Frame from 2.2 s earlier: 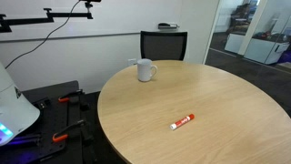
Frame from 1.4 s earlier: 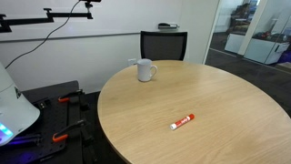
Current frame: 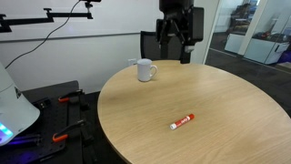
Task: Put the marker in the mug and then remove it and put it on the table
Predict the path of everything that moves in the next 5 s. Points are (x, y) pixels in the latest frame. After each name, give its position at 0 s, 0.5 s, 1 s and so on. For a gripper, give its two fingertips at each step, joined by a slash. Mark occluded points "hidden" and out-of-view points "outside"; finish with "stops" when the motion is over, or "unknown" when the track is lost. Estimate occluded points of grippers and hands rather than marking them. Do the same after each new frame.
red and white marker: (182, 122) (182, 122) (182, 122) (182, 122) (182, 122) (182, 122) (182, 122) (183, 122) (186, 126) (187, 121) (190, 103)
gripper: (185, 62)/(165, 58) (188, 80)/(168, 72) (186, 87)/(167, 78) (186, 111)/(168, 98) (185, 117)/(167, 105) (190, 120)/(171, 108) (195, 125)/(176, 113) (196, 129)/(180, 118) (192, 128)/(186, 124) (191, 126)/(188, 123) (195, 104)/(191, 102)

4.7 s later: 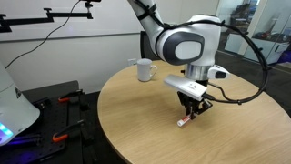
red and white marker: (188, 118) (190, 95) (186, 81) (182, 71) (181, 62) (176, 54) (168, 47) (161, 41) (156, 40) (149, 38) (144, 39)
gripper: (193, 118)/(189, 116) (195, 92)/(192, 91) (188, 74)/(185, 73) (186, 71)/(182, 70) (183, 62)/(180, 61) (179, 54)/(176, 54) (172, 46)/(169, 46) (162, 40)/(159, 40) (159, 40)/(156, 40) (150, 37)/(148, 38) (143, 37)/(140, 37)

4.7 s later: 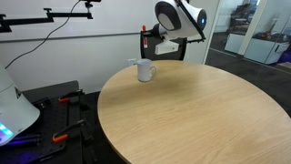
red and white marker: (145, 36) (143, 41) (141, 46) (141, 53) (142, 61) (145, 70) stops
gripper: (146, 36)/(143, 36) (143, 39)/(140, 40) (142, 46)/(139, 46) (142, 50)/(139, 50) (144, 54)/(139, 54) (149, 52)/(138, 54) (148, 44)/(137, 47) (148, 33)/(136, 37) (151, 31)/(138, 34) (149, 39)/(134, 39) (148, 44)/(133, 43)

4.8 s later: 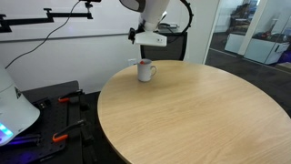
gripper: (149, 44)/(134, 43) (148, 45)/(133, 45) (148, 49)/(133, 49) (147, 53)/(135, 54) (148, 56)/(139, 58) (148, 58)/(140, 60) (148, 59)/(141, 61) (147, 59)/(141, 61) (146, 61)/(140, 62) (145, 62)/(139, 63) (143, 63)/(141, 63)

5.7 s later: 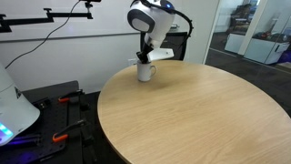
red and white marker: (146, 69) (148, 62) (149, 53) (151, 43) (156, 49) (161, 65) (167, 80) (168, 90) (167, 99) (166, 103) (165, 107)
gripper: (145, 62)/(143, 63) (149, 56)/(146, 57) (148, 46)/(146, 47) (150, 34)/(147, 35) (160, 30)/(156, 31) (169, 45)/(166, 46) (172, 68)/(169, 68) (172, 87)/(169, 87) (174, 89)/(171, 88) (175, 94)/(171, 93) (175, 100)/(171, 97)

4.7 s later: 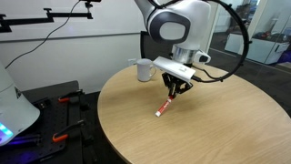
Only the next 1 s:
gripper: (174, 97)/(171, 96) (179, 101)/(170, 97) (185, 98)/(168, 90)

